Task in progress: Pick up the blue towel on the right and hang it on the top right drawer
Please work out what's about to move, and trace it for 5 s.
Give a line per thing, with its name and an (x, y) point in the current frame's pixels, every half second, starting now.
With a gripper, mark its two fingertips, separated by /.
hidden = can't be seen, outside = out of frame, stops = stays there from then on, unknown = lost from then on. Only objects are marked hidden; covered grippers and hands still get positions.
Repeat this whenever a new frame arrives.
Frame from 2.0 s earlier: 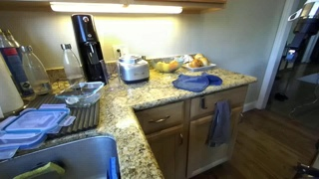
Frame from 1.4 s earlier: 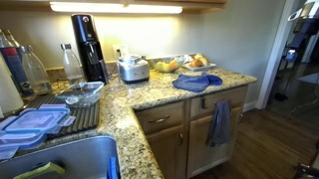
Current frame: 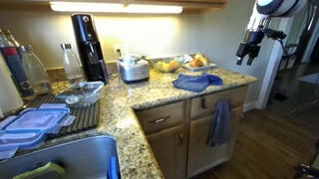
blue towel: (210, 80) (210, 80) (210, 80) (210, 80) (210, 80) (210, 80) (210, 80) (210, 79) (213, 78) (220, 75) (227, 79)
gripper: (248, 65)/(239, 65) (246, 65)/(237, 65) (237, 67)/(228, 68) (229, 71)/(219, 72) (222, 71)/(211, 72) (218, 74)/(207, 75) (215, 77)/(205, 77) (209, 77)/(205, 77) (209, 73)/(208, 73) (216, 64)/(215, 64) (223, 66)/(222, 66)

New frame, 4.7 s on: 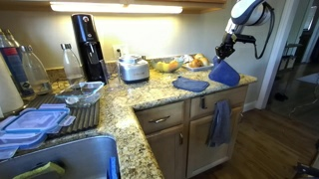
blue towel: (223, 74) (229, 84) (232, 89) (232, 93) (231, 97) (231, 101) (230, 104) (229, 107) (226, 112) (228, 121) (225, 124)
gripper: (220, 63)/(219, 63) (224, 71)/(223, 71) (226, 77)/(225, 77) (226, 77)/(225, 77) (226, 79)/(225, 79) (226, 88)/(225, 88) (225, 93)/(224, 93) (224, 94)/(223, 94) (223, 99)/(223, 99) (226, 110)/(225, 110) (221, 112)/(221, 112)

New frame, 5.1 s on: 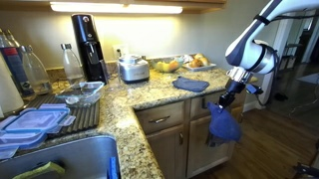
blue towel: (224, 124) (221, 126) (218, 123) (218, 118) (217, 119) (217, 121) (218, 125) (219, 127) (219, 129) (218, 128) (218, 127)
gripper: (221, 112)/(220, 112) (217, 115)/(217, 115) (214, 111)/(213, 111) (215, 107)/(214, 107) (216, 109)/(215, 109) (214, 110)/(213, 110) (215, 115)/(214, 115) (216, 116)/(215, 116) (216, 119)/(215, 119) (215, 118)/(215, 118) (217, 116)/(216, 116)

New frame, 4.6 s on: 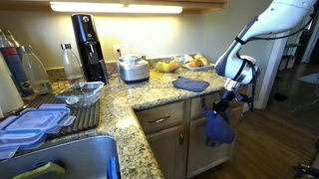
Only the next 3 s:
blue towel: (218, 128) (218, 127) (218, 126) (217, 124) (217, 124) (212, 131) (202, 131)
gripper: (216, 117)/(215, 117) (217, 116)/(216, 116) (216, 117)/(215, 117) (215, 112)/(214, 112) (215, 112)/(215, 111) (217, 113)/(214, 112) (220, 111)/(213, 110)

